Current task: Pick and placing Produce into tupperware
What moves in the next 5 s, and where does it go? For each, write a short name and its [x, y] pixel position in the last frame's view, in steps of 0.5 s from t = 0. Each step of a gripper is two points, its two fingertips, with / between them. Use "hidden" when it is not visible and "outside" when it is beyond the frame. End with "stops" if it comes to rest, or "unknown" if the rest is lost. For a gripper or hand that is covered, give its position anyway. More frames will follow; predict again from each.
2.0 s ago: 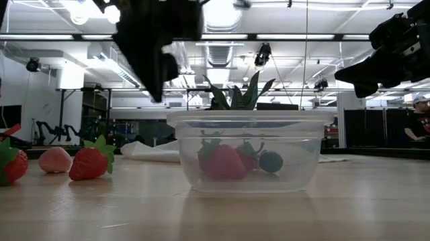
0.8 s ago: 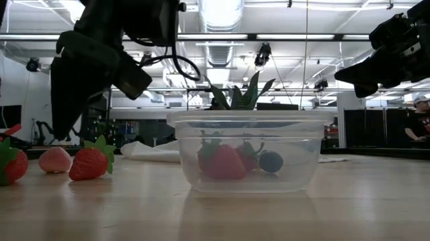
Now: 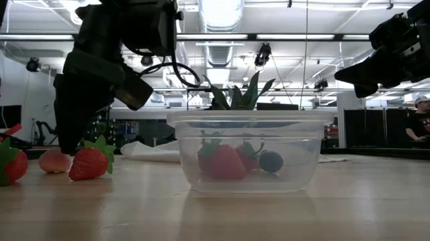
pink toy peach: [55, 160] [55, 160] [55, 160] [102, 130] [149, 100] [191, 84] [224, 92] [245, 105] [254, 122] [258, 138] [262, 155]
robot's left gripper: [69, 154]/[70, 153] [56, 160]/[56, 160] [54, 164]/[54, 163] [62, 160]/[60, 160] [127, 116]/[125, 114] [195, 80]/[193, 76] [224, 97]/[221, 94] [242, 124]/[239, 121] [259, 116]/[252, 108] [233, 116]/[224, 101] [144, 118]/[141, 104]

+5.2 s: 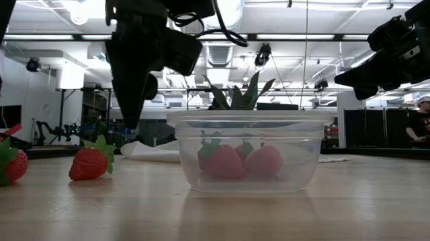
red toy strawberry: [91, 161] [91, 161] [91, 161] [91, 161] [91, 161] [87, 161] [74, 161] [63, 160] [100, 132] [169, 88] [223, 71]
robot's left gripper: [133, 127]/[131, 117] [117, 136]/[116, 128] [101, 145]/[98, 139] [108, 148]/[105, 143] [113, 148]/[110, 143] [103, 155]/[99, 152] [101, 154]/[99, 153] [94, 152]/[94, 152] [114, 129]/[114, 129] [192, 61]/[192, 61] [237, 61]/[237, 61]

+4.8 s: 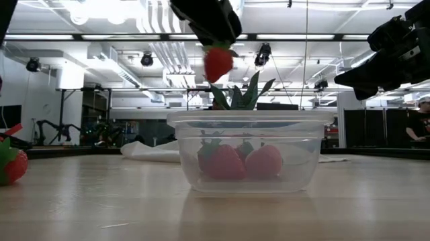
pink toy peach: [264, 161] [264, 161] [264, 161] [281, 162] stops
red toy strawberry: [218, 61] [230, 87] [243, 112] [250, 154] [250, 159] stops
robot's left gripper: [227, 40]/[227, 40] [246, 80]/[246, 80] [252, 89]/[252, 89] [260, 90]/[256, 84] [212, 15]/outside [101, 60]/[95, 44] [24, 84]/[25, 68] [9, 108]/[25, 102] outside/[15, 103] outside outside

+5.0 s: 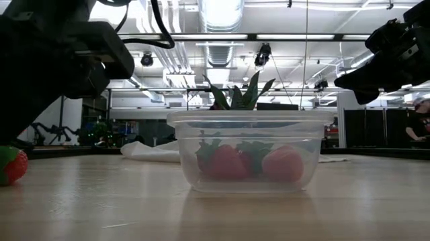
red toy strawberry: [8, 163] [8, 163] [8, 163] [8, 163] [6, 164] [1, 164] [29, 147] [99, 120] [186, 68] [213, 90] [223, 132]
robot's left gripper: outside outside outside outside outside outside outside [74, 113]/[74, 113] [162, 67]/[162, 67] [203, 75]/[203, 75] [220, 89]/[221, 88]

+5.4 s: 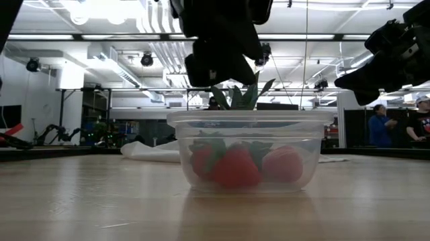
robot's left gripper: [249, 75]/[252, 55] outside outside outside outside [114, 23]/[110, 18] [104, 29]/[99, 23] [104, 36]/[104, 35] [103, 45]/[103, 45] stops
robot's right gripper: [335, 85]/[335, 85] [331, 52]/[331, 52] [339, 14]/[339, 14] outside [347, 1]/[347, 1] [335, 20]/[335, 20] [335, 45]/[335, 45] [340, 47]/[340, 47] [336, 60]/[336, 60] [334, 58]/[334, 58] [331, 62]/[330, 63]

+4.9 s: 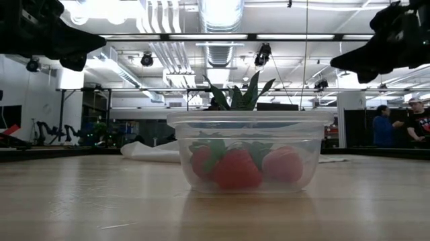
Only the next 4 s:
robot's left gripper: [103, 44]/[103, 44] [103, 45]/[103, 45] [101, 46]/[101, 46] [95, 55]/[95, 55] [99, 61]/[99, 61] [102, 65]/[102, 65] stops

